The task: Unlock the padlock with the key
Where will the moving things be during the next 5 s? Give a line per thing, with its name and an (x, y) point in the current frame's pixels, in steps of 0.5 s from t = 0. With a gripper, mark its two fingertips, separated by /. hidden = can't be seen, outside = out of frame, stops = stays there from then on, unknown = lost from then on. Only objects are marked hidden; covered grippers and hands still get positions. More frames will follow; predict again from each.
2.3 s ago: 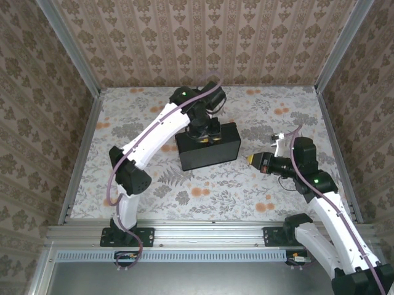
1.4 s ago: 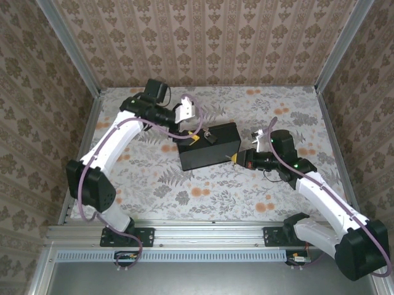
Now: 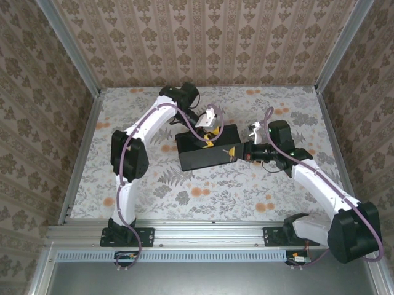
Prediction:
keys on a ring: (230, 155) (228, 149) (228, 145) stops
robot's right gripper: (230, 152)/(230, 152) (228, 148)/(228, 148) (228, 143)/(228, 143) (227, 142)/(227, 142) (226, 143)/(226, 143) (226, 142)/(227, 142) (228, 144)/(228, 144) (226, 144)/(226, 144) stops

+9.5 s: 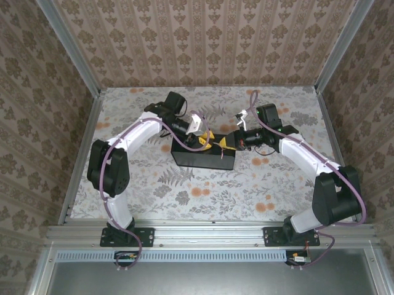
keys on a ring: (221, 149) (220, 151) (219, 151) (217, 151) (216, 149) (216, 149) (215, 151) (213, 149) (213, 147) (215, 146) (216, 145)
robot's right gripper: (220, 144)/(220, 145) (219, 146)/(219, 146) (218, 147)/(218, 147) (215, 146)/(215, 146) (214, 145)/(214, 145) (214, 145)/(214, 145) (213, 148)/(213, 148) (210, 146)/(210, 146) (209, 141)/(211, 143) (218, 140)/(220, 141) (214, 143)/(216, 143)

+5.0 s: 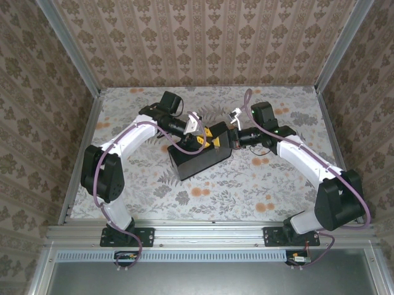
robot's left gripper: (211, 138)/(209, 144) (211, 138)/(209, 144) (211, 138)/(209, 144) (210, 137)/(208, 143) (210, 137)/(208, 143) (209, 135)/(207, 141) (209, 135)/(207, 141) (209, 136)/(207, 141) (210, 139)/(208, 144) (210, 137)/(209, 145) (203, 118)/(202, 130)
robot's right gripper: (214, 143)/(216, 143) (218, 139)/(220, 140) (216, 141)/(216, 141) (214, 140)/(214, 140) (223, 137)/(227, 133) (218, 138)/(222, 128) (214, 142)/(216, 132) (213, 140)/(213, 137) (213, 141)/(213, 141) (214, 141)/(215, 141) (217, 140)/(221, 140)

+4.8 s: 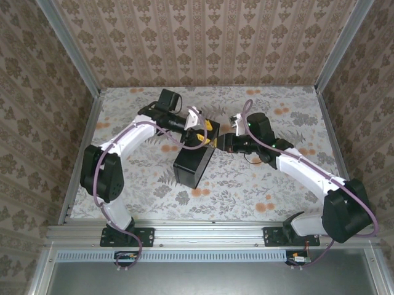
robot's left gripper: (211, 130)/(209, 141) (189, 107)/(194, 114) (178, 127)/(186, 130) (175, 135)/(183, 138) (177, 137)/(185, 140) (179, 138)/(186, 141) (181, 139)/(188, 142) stops
robot's right gripper: (214, 143)/(217, 143) (208, 145)/(214, 137) (204, 146)/(207, 134) (203, 149)/(204, 139) (202, 146)/(203, 139) (203, 142)/(205, 134) (202, 150)/(204, 137) (201, 146)/(201, 137) (200, 142)/(202, 133) stops

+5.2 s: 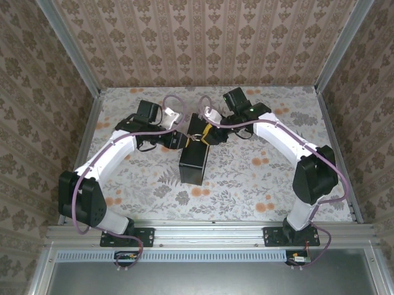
black metal box: (196, 149) (198, 146) (200, 144) (203, 143) (207, 143) (210, 143) (211, 143) (211, 143) (211, 143) (208, 144) (207, 147)
dark padlock: (201, 136) (205, 133) (208, 131) (212, 130) (215, 129) (216, 127) (217, 127) (217, 127) (217, 128) (215, 130) (214, 133)
keys on a ring: (211, 138) (213, 136) (215, 134) (221, 131) (225, 129) (228, 129) (228, 130) (228, 130) hidden hidden hidden
robot's left gripper: (184, 140)/(189, 143) (185, 139)/(190, 141) (186, 137)/(191, 139) (187, 135)/(192, 137) (188, 133)/(193, 136) (192, 135)/(197, 137) (190, 131)/(195, 134) (190, 133)/(195, 136) (188, 134)/(194, 136) (192, 137)/(197, 139) (194, 142)/(199, 144)
robot's right gripper: (203, 139)/(204, 134) (204, 133)/(207, 133) (207, 128)/(209, 131) (211, 126)/(213, 132) (217, 123)/(218, 132) (230, 123)/(234, 133) (229, 119)/(238, 115) (222, 125)/(224, 113) (219, 132)/(219, 120) (217, 131)/(217, 125) (216, 134)/(218, 129)

